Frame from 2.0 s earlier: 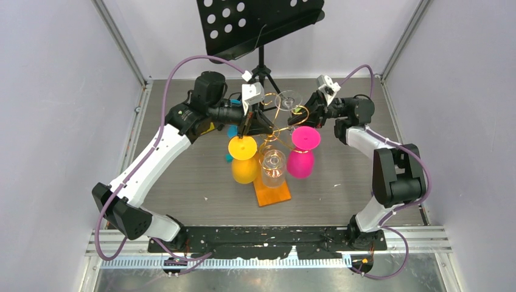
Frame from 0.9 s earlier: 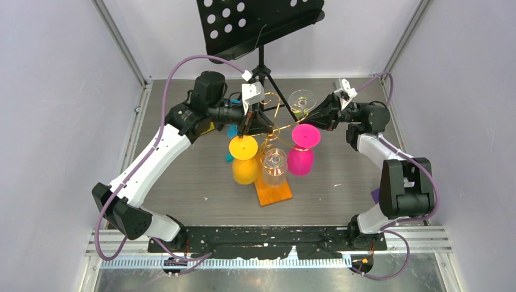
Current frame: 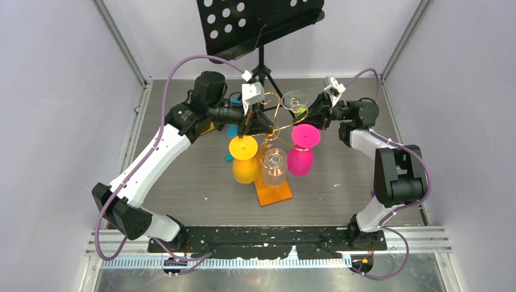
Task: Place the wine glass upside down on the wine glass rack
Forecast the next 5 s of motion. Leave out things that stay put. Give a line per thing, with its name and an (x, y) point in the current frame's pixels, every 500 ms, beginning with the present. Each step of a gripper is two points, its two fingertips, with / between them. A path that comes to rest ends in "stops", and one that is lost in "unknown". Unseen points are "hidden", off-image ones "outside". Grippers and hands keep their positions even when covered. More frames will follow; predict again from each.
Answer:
robot's left gripper: (273, 129)/(273, 130) (273, 129)/(273, 130) (273, 129)/(273, 130) (273, 129)/(273, 130) (272, 127)/(272, 131) (270, 116)/(273, 127) (248, 87)/(262, 111) (193, 92)/(220, 103) (190, 106)/(214, 104) (202, 110)/(221, 104) (212, 106)/(225, 101)
robot's right gripper: (294, 122)/(294, 121) (293, 125)/(292, 121) (299, 124)/(298, 114) (322, 111)/(327, 94) (349, 82)/(368, 78) (361, 82)/(381, 88) (365, 81)/(377, 90) (347, 74)/(366, 81) (348, 89)/(371, 95) (341, 94)/(360, 100) (336, 98)/(354, 103)

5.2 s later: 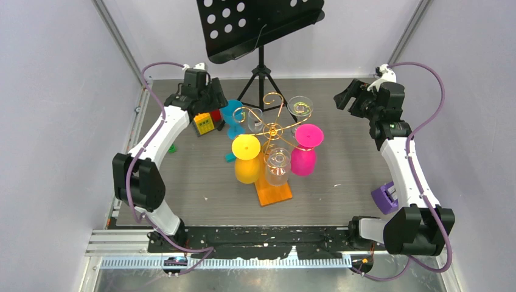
blue plastic wine glass: (233, 118) (233, 118) (234, 118) (225, 116) (208, 115) (182, 125) (192, 122) (203, 122) (219, 111) (271, 71) (289, 74)
robot's left gripper: (213, 107)/(226, 102) (217, 113)/(226, 110) (221, 113)/(224, 112) (219, 113)/(220, 113) (192, 111)/(192, 111) (158, 123)/(159, 122) (168, 115)/(169, 116) (179, 113)/(180, 114) (178, 108)/(187, 115) (191, 130)/(210, 143) (205, 152)/(223, 167)
robot's right gripper: (336, 98)/(353, 103) (335, 98)/(353, 104) (336, 99)/(353, 104) (336, 100)/(354, 106) (345, 89)/(364, 94) (315, 77)/(334, 72) (252, 99)/(267, 86) (239, 105)/(252, 94) (245, 98)/(245, 98) (323, 66)/(323, 66) (327, 75)/(328, 74)

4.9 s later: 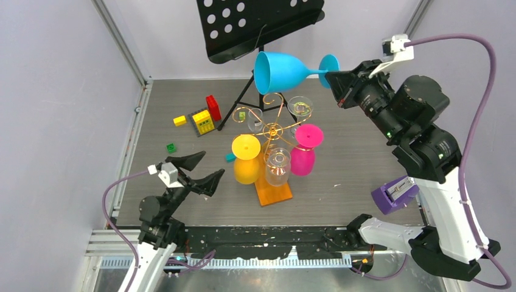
blue plastic wine glass: (289, 72) (289, 86) (280, 162) (244, 169) (233, 168) (231, 162) (232, 159) (227, 154) (207, 146) stops
robot's left gripper: (205, 152)/(223, 167) (180, 121)/(203, 134) (195, 110)/(211, 131) (223, 131)/(229, 157) (236, 132)/(243, 153) (240, 137)/(243, 147) (245, 139)/(245, 140) (240, 137)/(240, 138) (215, 126)/(216, 127) (211, 123)/(212, 124) (212, 125)/(212, 125)
robot's right gripper: (329, 73)/(329, 73) (327, 81)/(327, 81) (304, 120)/(304, 119) (255, 128)/(255, 126) (246, 129)/(246, 128) (244, 127)/(244, 126) (242, 129)/(243, 128) (250, 137)/(256, 115) (272, 116)/(286, 97) (275, 119)/(284, 112) (279, 129)/(284, 113)

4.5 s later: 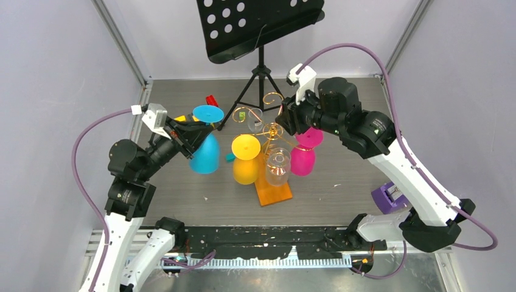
blue plastic wine glass: (206, 144) (207, 142) (209, 141) (211, 141) (222, 140) (233, 139) (237, 137) (241, 135) (245, 133) (242, 129) (240, 128)
robot's left gripper: (212, 123)/(212, 124) (211, 125)/(212, 125) (213, 123)/(213, 123) (214, 123)/(215, 124) (226, 124)/(227, 125) (240, 128)/(241, 129) (244, 129)/(245, 129) (247, 125)/(247, 126) (248, 120)/(248, 121) (245, 115)/(245, 115) (241, 117)/(242, 117)
robot's right gripper: (276, 120)/(285, 113) (279, 130)/(283, 113) (272, 126)/(271, 109) (273, 128)/(272, 123) stops

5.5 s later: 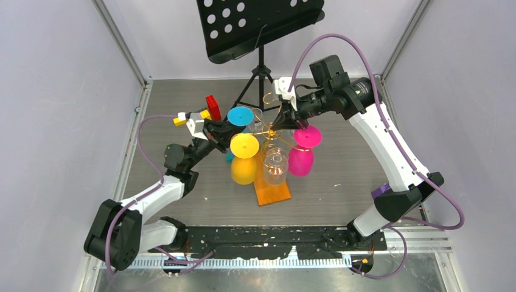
robot's left gripper: (243, 123)/(244, 124) (230, 121)/(244, 134) (196, 139)/(218, 139) (182, 157)/(205, 150) (184, 149)/(207, 142) (187, 138)/(210, 130) (207, 115)/(222, 107) (229, 109)/(243, 104) (240, 113)/(253, 110) (242, 117)/(255, 115) (242, 116)/(252, 115)
robot's right gripper: (273, 127)/(273, 126) (273, 127)/(273, 126) (273, 127)/(273, 126) (272, 128)/(271, 113) (282, 110)/(290, 87) (288, 97)/(302, 78) (296, 97)/(312, 80) (298, 99)/(315, 82) (298, 101)/(314, 84) stops

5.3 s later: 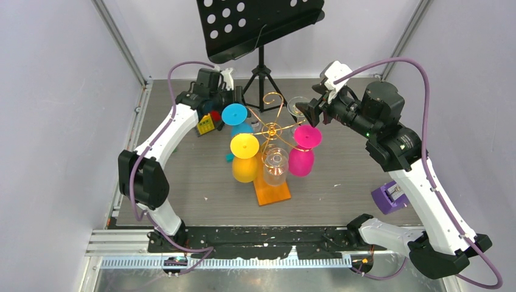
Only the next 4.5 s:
slim clear glass flute: (251, 121) (246, 122) (241, 122) (231, 124) (220, 130) (221, 137) (223, 138) (224, 138) (224, 143) (223, 148)
small teal block: (231, 157) (231, 157) (231, 157) (231, 157) (231, 157) (243, 190) (253, 216) (256, 221) stops
robot's left gripper: (241, 115)/(250, 115) (237, 117)/(245, 117) (235, 117)/(239, 117) (230, 119)/(233, 119) (216, 127)/(219, 127) (217, 127)/(217, 127) (217, 135)/(217, 135) (196, 143)/(205, 137) (202, 137)/(211, 129) (205, 149)/(212, 142)
robot's right gripper: (297, 104)/(312, 87) (296, 104)/(312, 87) (296, 105)/(311, 88) (295, 106)/(310, 89) (294, 108)/(308, 91) (292, 108)/(305, 91) (293, 107)/(307, 91) (295, 106)/(310, 90) (293, 116)/(307, 101) (292, 117)/(306, 102)

